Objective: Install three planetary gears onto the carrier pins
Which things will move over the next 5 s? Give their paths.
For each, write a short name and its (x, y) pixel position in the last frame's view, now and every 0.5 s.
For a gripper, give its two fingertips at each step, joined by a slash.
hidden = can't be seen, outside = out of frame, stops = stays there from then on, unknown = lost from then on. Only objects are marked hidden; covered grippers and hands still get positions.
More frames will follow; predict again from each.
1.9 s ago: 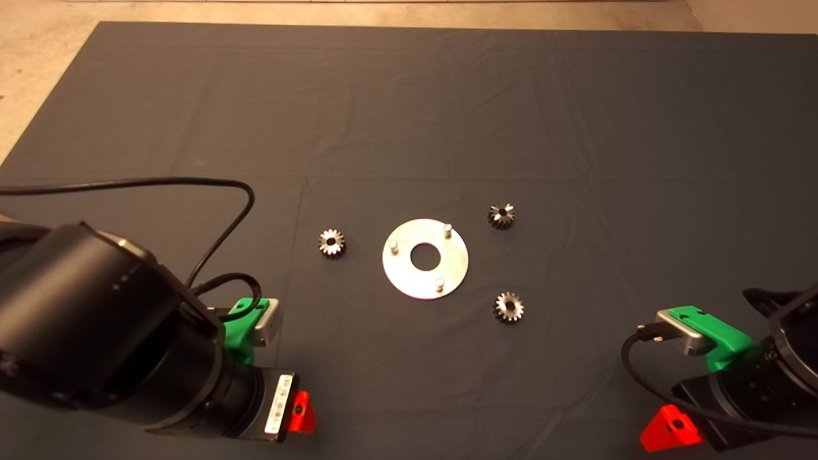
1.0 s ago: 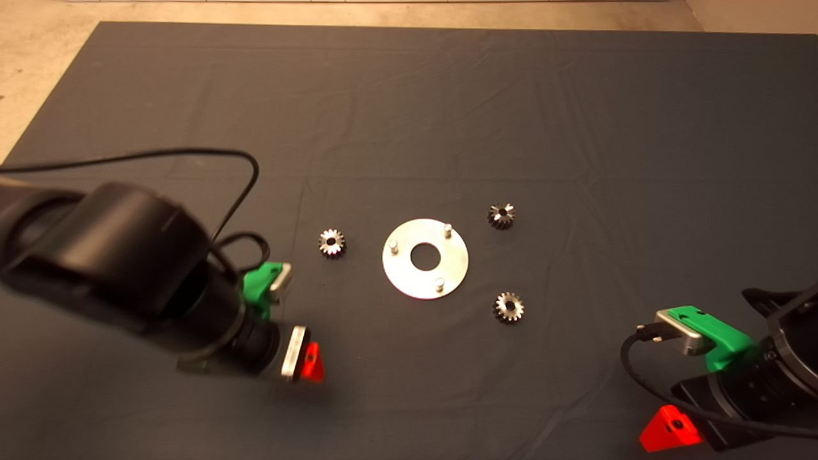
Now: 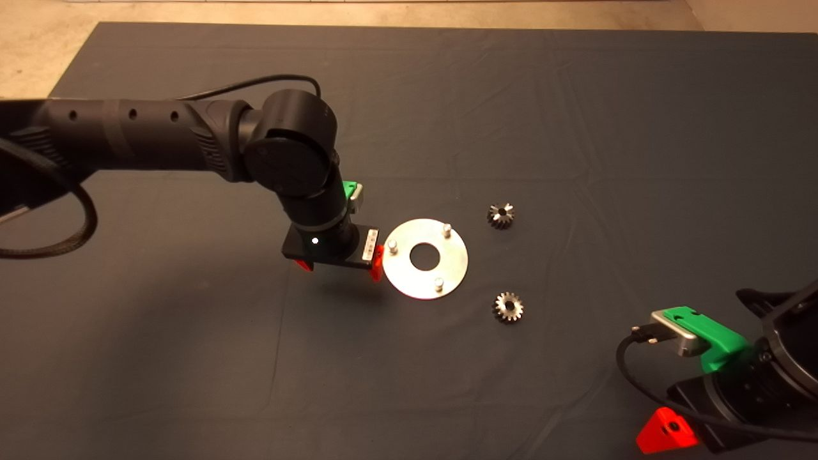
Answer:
robot's left gripper: (315, 273)/(371, 278) (311, 254)/(365, 255) (308, 248)/(361, 251) (303, 241)/(354, 246) (319, 248)/(368, 253) (316, 245)/(364, 251) (313, 241)/(361, 248) (315, 241)/(360, 248) stops

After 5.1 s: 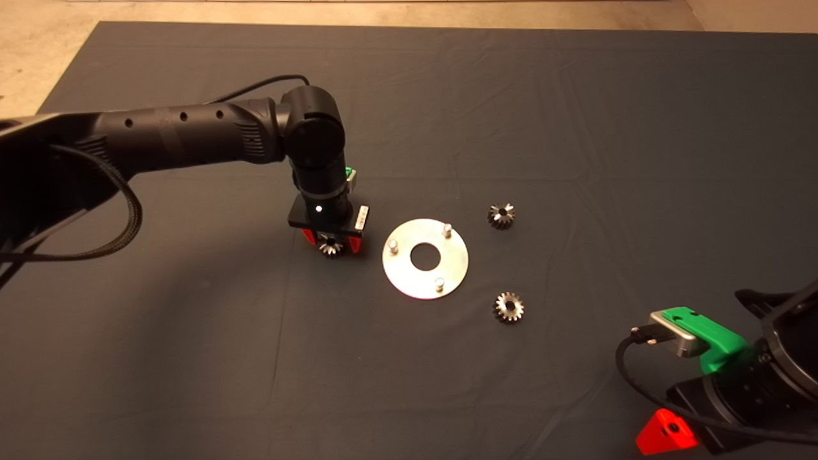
small steel gear: (332, 243) (332, 243) (331, 244) (330, 244) (330, 244) (331, 245) (332, 246) (338, 241) (357, 240) (374, 241) (391, 241)
robot's left gripper: (321, 245)/(353, 249) (320, 246)/(350, 249) (319, 247)/(344, 249) (322, 248)/(343, 250) (323, 249)/(343, 251) (325, 249)/(343, 251) (325, 250)/(343, 252) (332, 244)/(350, 246) (350, 243)/(368, 246) (375, 244)/(393, 248) (393, 245)/(412, 249)

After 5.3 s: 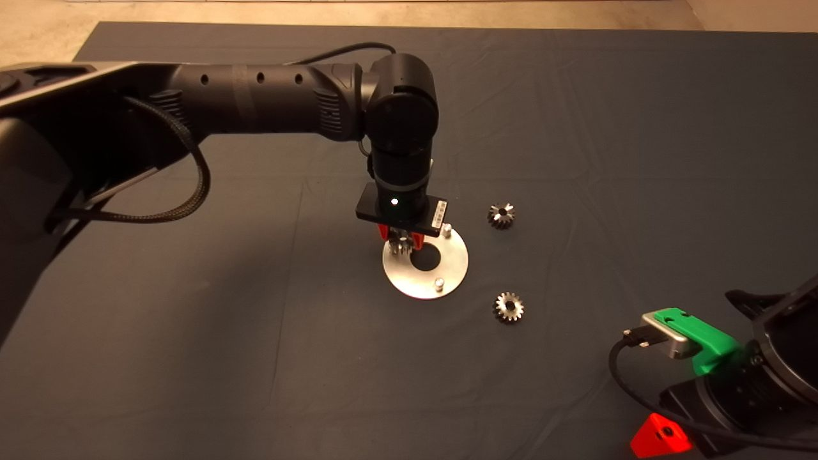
small steel gear: (403, 241) (400, 239) (398, 241) (396, 245) (395, 244) (395, 244) (395, 243) (391, 238) (388, 234) stops
robot's left gripper: (396, 243)/(414, 246) (394, 238)/(412, 242) (392, 238)/(410, 242) (390, 243)/(408, 247) (388, 244)/(406, 248) (388, 243)/(406, 247) (387, 242)/(405, 246) (385, 238)/(402, 242) (380, 231)/(397, 235) stops

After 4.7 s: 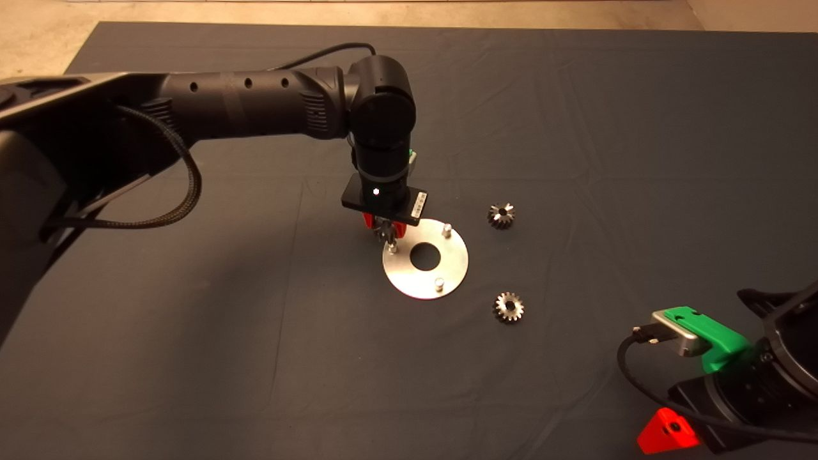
small steel gear: (386, 231) (386, 233) (388, 236) (391, 239) (393, 241) (394, 242) (395, 244) (396, 246) (395, 243) stops
robot's left gripper: (380, 230)/(397, 234) (380, 234)/(397, 238) (383, 238)/(400, 242) (386, 241)/(403, 244) (387, 241)/(404, 245) (387, 241)/(404, 245) (389, 243)/(406, 247) (390, 244)/(408, 248) (390, 240)/(407, 244) stops

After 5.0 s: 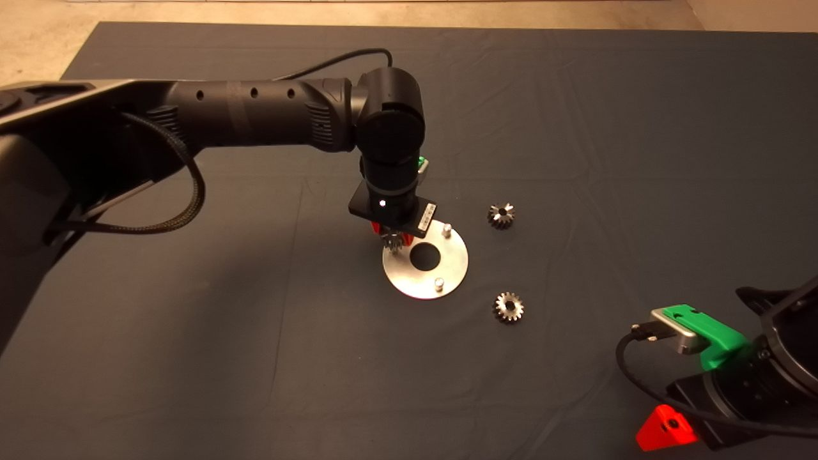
small steel gear: (394, 239) (394, 241) (394, 241) (393, 240) (393, 238) (391, 238) (389, 240) (386, 252) stops
robot's left gripper: (388, 236)/(405, 241) (388, 240)/(405, 245) (388, 240)/(405, 245) (386, 238)/(402, 243) (385, 237)/(402, 241) (383, 238)/(400, 242) (381, 240)/(398, 244) (378, 251)/(396, 255) (378, 252)/(395, 257) (376, 252)/(397, 257) (374, 245)/(403, 252)

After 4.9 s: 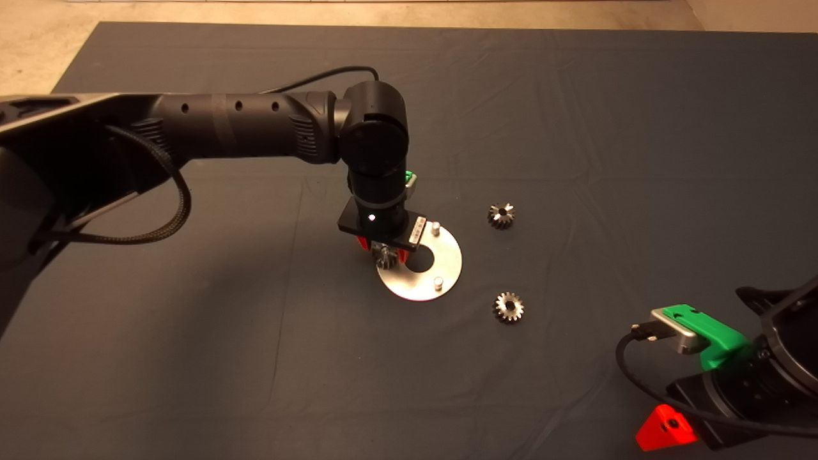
robot's left gripper: (375, 252)/(401, 259) (370, 219)/(405, 227) (348, 250)/(394, 257) (323, 284)/(381, 290) (312, 303)/(378, 308) (308, 312)/(379, 319) (305, 323)/(380, 333) (302, 328)/(378, 339) (294, 330)/(370, 340) (293, 337)/(368, 346) (293, 338)/(369, 347)
robot's right gripper: (647, 443)/(721, 425) (645, 439)/(719, 422) (608, 371)/(674, 358) (569, 338)/(623, 317) (526, 329)/(571, 299) (521, 285)/(560, 259) (519, 254)/(554, 226) (515, 230)/(548, 200) (516, 214)/(550, 181) (515, 228)/(548, 197) (511, 234)/(547, 205)

